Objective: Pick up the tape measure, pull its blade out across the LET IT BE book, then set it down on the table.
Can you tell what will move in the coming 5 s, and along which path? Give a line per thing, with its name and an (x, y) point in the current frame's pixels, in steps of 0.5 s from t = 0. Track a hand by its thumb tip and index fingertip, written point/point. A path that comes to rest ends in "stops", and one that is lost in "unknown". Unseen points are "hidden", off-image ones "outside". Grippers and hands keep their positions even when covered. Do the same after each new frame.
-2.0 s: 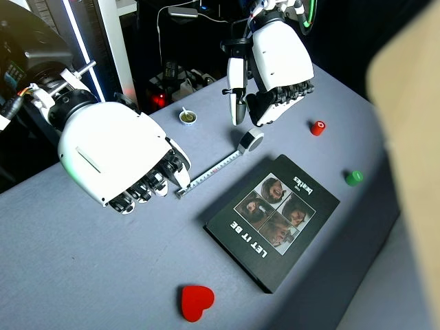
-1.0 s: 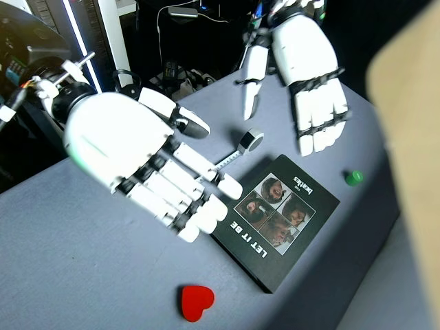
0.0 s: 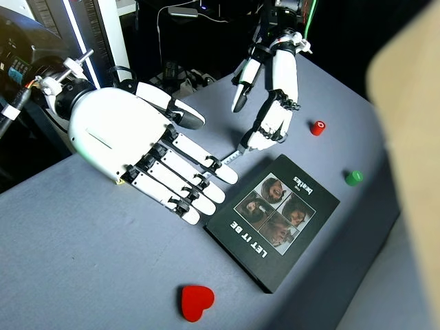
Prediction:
grey tape measure: (250, 141) (250, 141) (250, 141) (250, 141) (250, 141) (250, 140) (249, 138) (250, 134) (267, 133) (295, 137) (310, 136)
left hand: (203, 124)/(236, 181) (203, 124)/(235, 181) (203, 124)/(235, 181) (203, 124)/(235, 182) (202, 125)/(234, 182) (202, 126)/(234, 182) (202, 126)/(234, 182) (203, 127)/(235, 184) (220, 138)/(252, 192) (262, 163)/(292, 203) (282, 179)/(306, 203)
right hand: (234, 111)/(249, 145) (242, 120)/(253, 149) (246, 122)/(257, 149) (245, 124)/(254, 150) (242, 125)/(251, 151) (243, 129)/(250, 152) (243, 131)/(250, 149) (244, 130)/(253, 145) (259, 130)/(269, 146) (285, 135)/(299, 150) (298, 134)/(313, 149)

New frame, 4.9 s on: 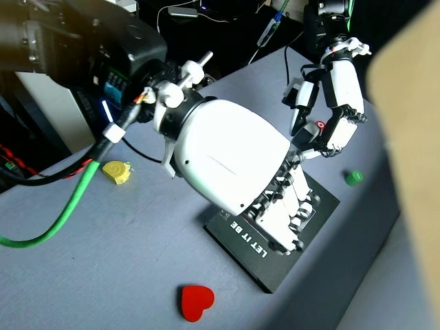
grey tape measure: (305, 136) (320, 135) (317, 136) stops
left hand: (283, 177)/(309, 205) (278, 182)/(297, 199) (275, 184)/(293, 199) (269, 185)/(286, 199) (265, 185)/(281, 199) (266, 184)/(282, 198) (266, 185)/(281, 199) (265, 186)/(280, 199) (265, 186)/(280, 199) (266, 187)/(277, 197) (263, 190)/(269, 195)
right hand: (294, 134)/(309, 149) (307, 133)/(323, 148) (305, 133)/(320, 149) (304, 134)/(319, 150) stops

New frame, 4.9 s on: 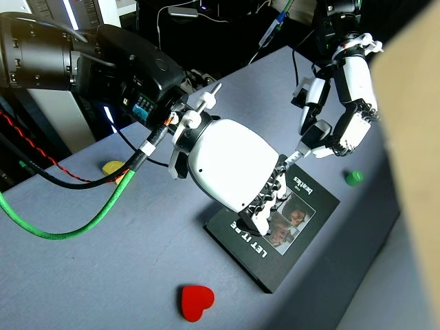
grey tape measure: (314, 136) (312, 136) (311, 137) (310, 137) (309, 138) (309, 138) (309, 138) (310, 138) (312, 137) (317, 137) (326, 141)
left hand: (266, 188)/(272, 194) (252, 195)/(258, 201) (241, 204)/(248, 212) (230, 214)/(238, 223) (216, 227)/(225, 236) (203, 243)/(212, 252) (194, 256)/(203, 266) (196, 253)/(205, 262) (204, 243)/(217, 267) (224, 217)/(252, 304) (225, 165)/(263, 260)
right hand: (301, 134)/(316, 150) (299, 134)/(315, 151) (298, 134)/(314, 151) (297, 135)/(313, 152) (296, 135)/(312, 152) (296, 135)/(313, 152) (296, 135)/(313, 152) (297, 135)/(313, 152) (299, 135)/(315, 152) (304, 135)/(320, 151) (313, 138)/(329, 154)

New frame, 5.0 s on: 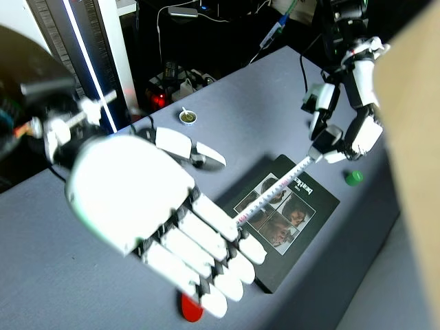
grey tape measure: (326, 141) (327, 150) (335, 155) (333, 154) (332, 153) (331, 153) (329, 152) (329, 140) (300, 121) (285, 122) (280, 127)
left hand: (225, 165)/(263, 260) (210, 128)/(247, 206) (193, 139)/(224, 211) (191, 136)/(223, 203) (189, 133)/(222, 195) (188, 132)/(223, 190) (188, 133)/(223, 190) (188, 133)/(222, 191) (189, 133)/(223, 191) (188, 129)/(223, 187) (186, 129)/(222, 185)
right hand: (313, 138)/(329, 154) (314, 146)/(329, 161) (324, 151)/(337, 166) (322, 150)/(335, 164) (320, 149)/(334, 163) (320, 149)/(333, 163) (316, 148)/(331, 162) (315, 135)/(331, 151) (289, 116)/(301, 132) (275, 117)/(287, 132) (271, 121)/(281, 136)

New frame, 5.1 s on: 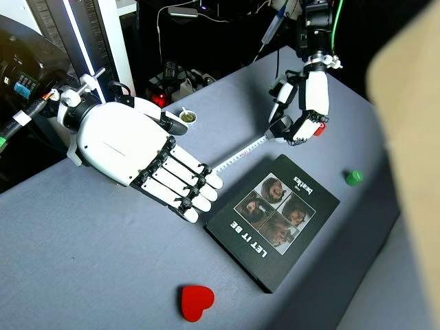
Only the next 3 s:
grey tape measure: (279, 128) (276, 129) (272, 138) stops
left hand: (186, 130)/(221, 186) (186, 130)/(221, 186) (187, 130)/(222, 186) (186, 131)/(221, 186) (187, 142)/(212, 186) (187, 154)/(202, 185) (188, 165)/(193, 184)
right hand: (270, 122)/(280, 137) (267, 124)/(280, 143) (272, 125)/(282, 148) (302, 126)/(318, 153) (275, 129)/(292, 147) (248, 132)/(266, 142) (221, 135)/(239, 136)

